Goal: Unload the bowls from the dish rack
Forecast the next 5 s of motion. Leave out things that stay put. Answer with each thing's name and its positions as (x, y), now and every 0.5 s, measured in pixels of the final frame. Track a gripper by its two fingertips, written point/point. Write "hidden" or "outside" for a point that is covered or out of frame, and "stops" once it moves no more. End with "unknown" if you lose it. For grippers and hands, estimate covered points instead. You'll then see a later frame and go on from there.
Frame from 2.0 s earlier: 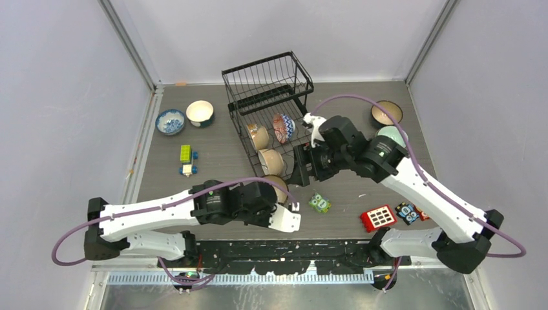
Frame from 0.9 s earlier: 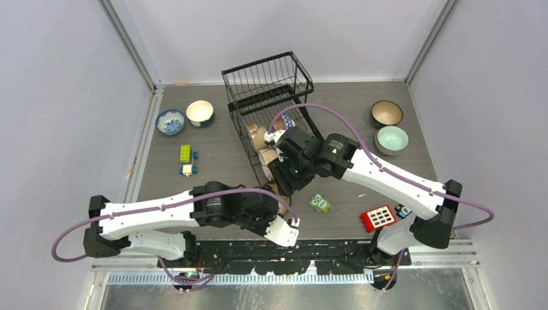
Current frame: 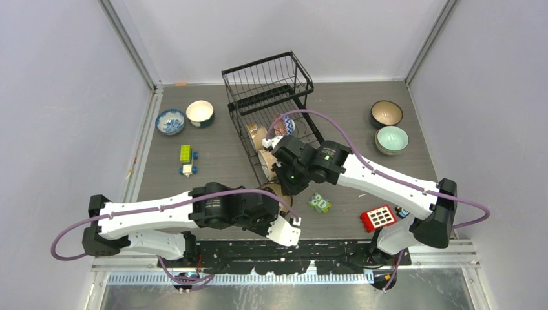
brown bowl with dark rim: (277, 199) (289, 192) (300, 183) (304, 177) (304, 175) (305, 175) (304, 176) (303, 177) (302, 178) (301, 179) (315, 164)
robot's left gripper: (269, 215)/(267, 221) (271, 186)/(271, 219) (266, 171)/(289, 195) (268, 176)/(292, 173) (277, 177)/(290, 173) (281, 177)/(287, 175) (285, 176)/(286, 176) (284, 180)/(285, 179) (283, 179)/(284, 178) (282, 179)/(284, 179) (269, 172)/(296, 169)
robot's right gripper: (286, 192)/(286, 192) (295, 188)/(296, 187) (318, 178)/(319, 178) (320, 174)/(321, 174) (320, 175)/(321, 174) (320, 174)/(321, 174) (319, 175)/(321, 175) (309, 171)/(320, 170) (311, 173)/(321, 172) (318, 174)/(318, 174) (332, 164)/(333, 164)

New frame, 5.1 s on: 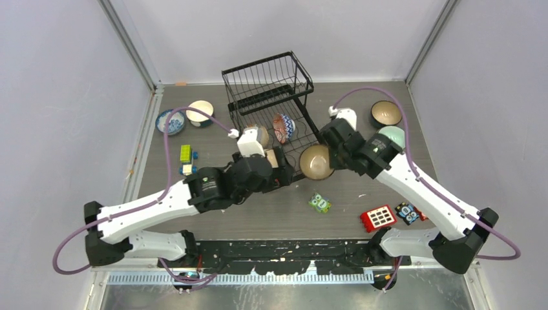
brown bowl with dark rim: (317, 162) (370, 110) (388, 106) (396, 106) (391, 109) (390, 107) (388, 109) stops
robot's left gripper: (265, 171)/(293, 168) (239, 179)/(264, 177) (235, 186)/(259, 185) (240, 188)/(264, 187) stops
robot's right gripper: (336, 159)/(337, 159) (387, 120)/(387, 121) (410, 117)/(411, 117) (407, 115)/(408, 115) (401, 121)/(402, 121) (401, 118)/(401, 119) (398, 119)/(399, 121) (398, 115)/(401, 119) stops

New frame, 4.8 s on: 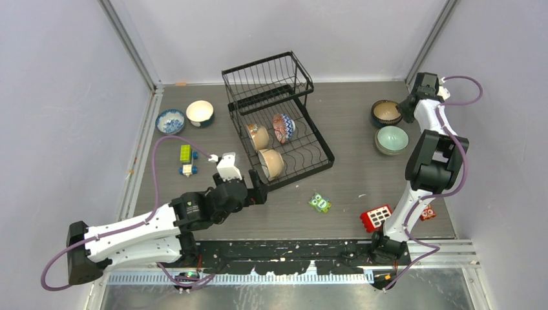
robot's left gripper: (244, 188)/(268, 186) (244, 189)/(268, 187) (244, 189)/(268, 187) (244, 189)/(268, 187) (244, 189)/(268, 188) (245, 190)/(269, 189) (243, 189)/(267, 188) (242, 170)/(267, 168) (256, 159)/(278, 156) (256, 155)/(276, 149) (260, 163)/(276, 156)
robot's right gripper: (401, 112)/(405, 118) (401, 115)/(404, 118) (401, 118)/(402, 119) (400, 119)/(400, 120) (399, 118)/(400, 120) (396, 115)/(401, 121) (383, 100)/(390, 107) (325, 124)/(336, 128) (320, 156)/(332, 161) stops

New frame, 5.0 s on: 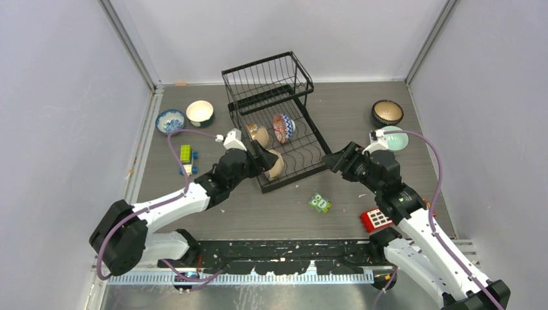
beige bowl with white inside: (271, 163) (271, 163) (271, 163) (272, 163) (272, 163) (274, 162) (277, 160) (281, 156) (273, 148) (267, 160) (271, 199)
robot's left gripper: (260, 163)/(276, 156) (266, 164)/(276, 159) (269, 162)/(275, 158) (272, 161)/(275, 159) (274, 160)/(275, 159) (278, 158)/(279, 157) (280, 157)/(281, 157) (284, 153)/(284, 153) (282, 149)/(283, 149) (272, 169)/(273, 170) (268, 219)/(267, 221)
robot's right gripper: (324, 158)/(335, 163) (323, 159)/(335, 165) (323, 161)/(335, 166) (323, 162)/(335, 167) (323, 162)/(335, 167) (324, 163)/(335, 168) (326, 165)/(338, 170) (327, 166)/(339, 171) (336, 150)/(349, 153) (339, 142)/(352, 140) (297, 171)/(314, 163)

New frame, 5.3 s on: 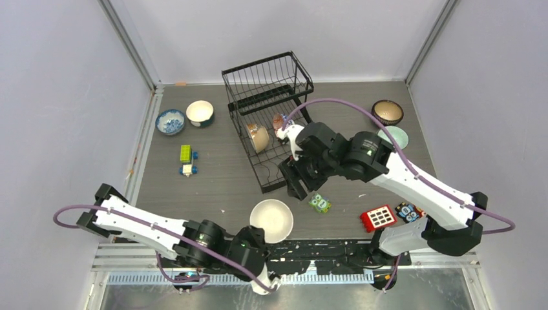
beige bowl with white inside: (271, 221) (272, 225) (273, 227) (273, 228) (284, 213) (303, 187) (311, 180) (310, 181) (309, 180) stops
robot's left gripper: (263, 231)/(261, 233) (265, 236)/(263, 238) (265, 242)/(263, 244) (265, 242)/(263, 244) (271, 227)/(261, 246) (268, 207)/(269, 238) (260, 177)/(290, 185) (275, 175)/(301, 173) (283, 173)/(303, 171) (285, 178)/(292, 177) (285, 179)/(287, 179)
robot's right gripper: (290, 193)/(305, 180) (282, 209)/(295, 194) (279, 213)/(288, 203) (283, 215)/(287, 211) (288, 212)/(289, 211) (317, 180)/(318, 179) (329, 177)/(330, 177) (326, 180)/(328, 179) (325, 178)/(326, 178) (322, 177)/(324, 177) (316, 173)/(326, 173)

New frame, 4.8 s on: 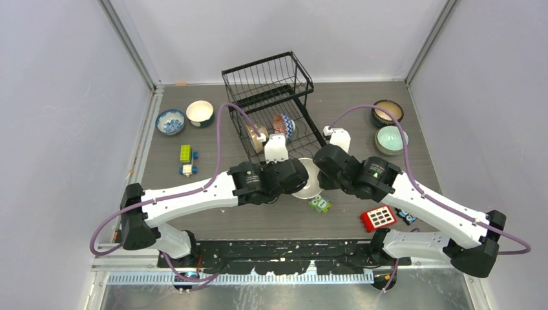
beige bowl with white inside: (307, 178) (306, 179) (305, 180) (306, 179) (332, 142) (353, 112) (346, 113) stops
robot's left gripper: (287, 178)/(289, 178) (283, 179)/(285, 179) (286, 182)/(287, 182) (276, 182)/(300, 177) (253, 173)/(281, 167) (215, 190)/(240, 185) (212, 192)/(237, 187) (211, 191)/(237, 186) (211, 191)/(237, 186) (212, 191)/(238, 186) (222, 179)/(249, 180)
robot's right gripper: (320, 177)/(323, 176) (314, 172)/(326, 171) (317, 173)/(321, 173) (323, 175)/(324, 175) (354, 147)/(355, 147) (369, 118)/(369, 118) (361, 117)/(361, 118) (356, 121)/(357, 121) (355, 119)/(357, 121) (349, 115)/(360, 124) (354, 88)/(374, 104)

